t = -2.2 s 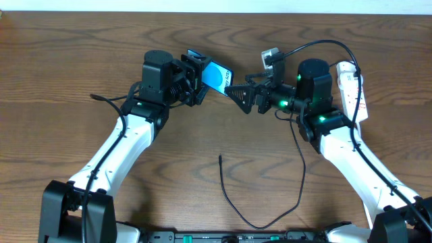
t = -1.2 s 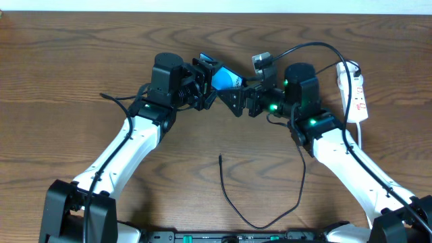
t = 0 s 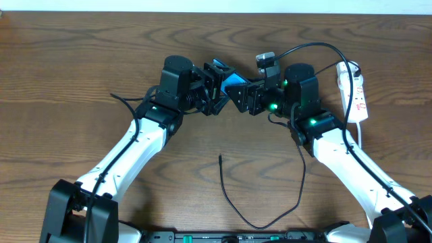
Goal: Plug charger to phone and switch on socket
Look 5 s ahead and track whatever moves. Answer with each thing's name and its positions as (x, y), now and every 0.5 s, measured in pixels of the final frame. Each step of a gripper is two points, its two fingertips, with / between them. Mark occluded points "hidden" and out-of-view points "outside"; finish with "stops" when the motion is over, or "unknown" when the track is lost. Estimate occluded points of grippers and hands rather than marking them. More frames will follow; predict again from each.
blue-screen Galaxy phone: (234, 82) (234, 82) (234, 82) (234, 83) (234, 85) (234, 86) (241, 83) (246, 77) (243, 76) (240, 78) (237, 79)
robot's left gripper: (230, 94)/(234, 71) (230, 94)/(234, 71) (230, 94)/(234, 71) (230, 94)/(234, 71) (229, 94)/(234, 71) (229, 96)/(235, 68) (230, 97)/(236, 68) (230, 93)/(235, 63) (224, 91)/(227, 60) stops
robot's right gripper: (226, 89)/(243, 83) (225, 92)/(239, 87) (228, 92)/(236, 89) (230, 91)/(235, 90) (234, 90)/(234, 90) (234, 91)/(234, 91) (238, 91)/(238, 91) (250, 80)/(250, 80) (246, 80)/(246, 80) (244, 82)/(244, 82) (243, 83)/(243, 83)

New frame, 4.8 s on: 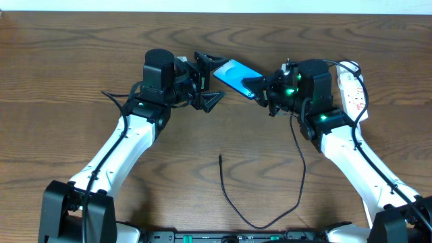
blue-screen Galaxy phone: (240, 79) (232, 79) (227, 80) (225, 80) (223, 81) (223, 81) (222, 81) (222, 81) (214, 76) (183, 68) (167, 79)
robot's left gripper: (224, 91)/(227, 60) (221, 88)/(224, 58) (217, 85)/(219, 54) (217, 79)/(218, 60) (216, 76)/(217, 62) (215, 72)/(215, 65) (214, 68)/(214, 67) (214, 68)/(214, 67) (205, 65)/(205, 64) (167, 56)/(167, 54) (151, 60)/(151, 59)
robot's right gripper: (243, 82)/(243, 82) (239, 79)/(239, 79) (226, 84)/(226, 84) (224, 85)/(224, 85) (223, 85)/(223, 85) (224, 84)/(224, 84) (222, 83)/(222, 83) (219, 76)/(219, 91) (219, 68)/(220, 98) (227, 63)/(231, 93) (231, 68)/(242, 88)

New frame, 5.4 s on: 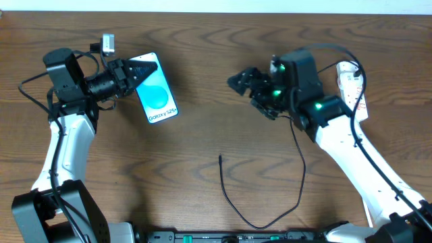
blue-screen Galaxy phone: (154, 88) (143, 89) (134, 90) stops
black charger cable: (284, 157) (284, 157) (284, 157) (284, 157) (284, 157) (284, 157) (284, 155) (279, 144) (270, 131) stops
robot's left gripper: (155, 65)/(155, 65) (133, 65)/(133, 65) stops
robot's right gripper: (228, 81)/(250, 100) (207, 126)/(239, 134) (201, 160)/(234, 162) (207, 167)/(237, 169) (213, 163)/(232, 164) (217, 165)/(228, 166) (222, 167)/(222, 167) (219, 139)/(219, 139) (197, 116)/(197, 116) (207, 107)/(207, 107) (209, 113)/(209, 113)

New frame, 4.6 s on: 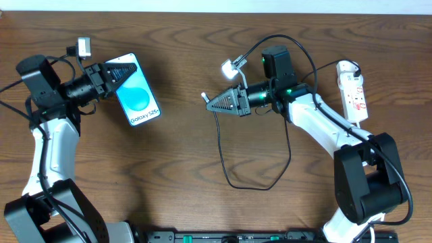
blue-screen Galaxy phone: (134, 90) (134, 89) (138, 75) (155, 63) (169, 55) (171, 48) (174, 49) (177, 49) stops
robot's left gripper: (134, 66)/(134, 66) (134, 66)/(134, 66) (135, 49)/(135, 49) (163, 38)/(164, 38) (166, 29)/(166, 29) (167, 23)/(167, 22) (172, 23)/(172, 22) (175, 23)/(175, 23) stops
robot's right gripper: (207, 107)/(207, 107) (209, 113)/(209, 113) (209, 114)/(209, 114) (207, 108)/(207, 108) (206, 101)/(206, 101) (205, 97)/(205, 97) stops

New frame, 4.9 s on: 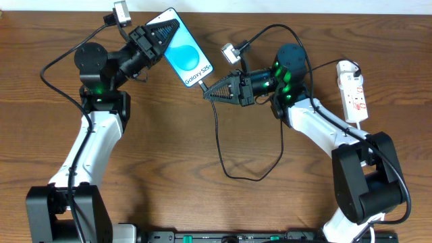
blue-screen Galaxy phone: (180, 48) (180, 48) (180, 48) (181, 49) (183, 50) (183, 52) (184, 55) (184, 54) (186, 59) (189, 64) (162, 63)
black charger cable: (265, 122) (266, 122) (266, 122) (263, 122) (262, 123) (262, 123) (263, 124) (263, 124) (263, 126) (263, 128) (254, 125)
robot's left gripper: (178, 23)/(178, 22) (178, 23)/(178, 22) (178, 23)/(178, 22) (180, 23)/(180, 23) (183, 27)/(183, 26) (185, 31)/(186, 30) (185, 30)/(185, 30) (185, 30)/(185, 29) (186, 31)/(186, 31) (192, 38)/(192, 38) (160, 38)/(160, 37)
robot's right gripper: (205, 96)/(205, 96) (207, 93)/(207, 93) (206, 94)/(206, 94) (204, 96)/(204, 96) (206, 99)/(206, 99) (206, 101)/(206, 101) (205, 99)/(205, 99) (205, 98)/(205, 98) (205, 96)/(204, 95) (207, 98)/(203, 86) (209, 99)/(204, 86)

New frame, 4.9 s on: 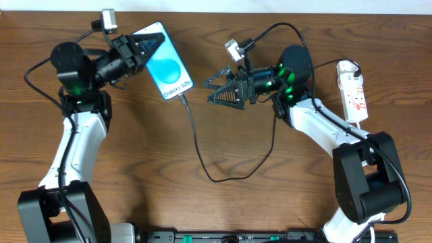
blue-screen Galaxy phone: (163, 61) (161, 67) (163, 70) (167, 102) (169, 125) (171, 136) (168, 135) (165, 134) (166, 134) (172, 132) (173, 132)
black charger cable: (254, 124) (252, 126) (253, 127) (255, 138) (261, 148) stops
robot's left gripper: (163, 37)/(163, 36) (162, 42)/(162, 41) (164, 45)/(164, 45) (167, 83)/(167, 83) (169, 109)/(170, 109) (171, 123)/(172, 122) (168, 122)/(169, 121) (163, 120)/(164, 120) (156, 122)/(165, 117) (151, 125)/(167, 117) (139, 134)/(165, 125)
robot's right gripper: (209, 99)/(204, 86) (205, 95)/(211, 95) (223, 100)/(241, 107) (252, 86)/(280, 93) (262, 90)/(292, 98) (262, 97)/(292, 105) (262, 99)/(292, 107) (261, 103)/(291, 111) (262, 107)/(292, 114) stops

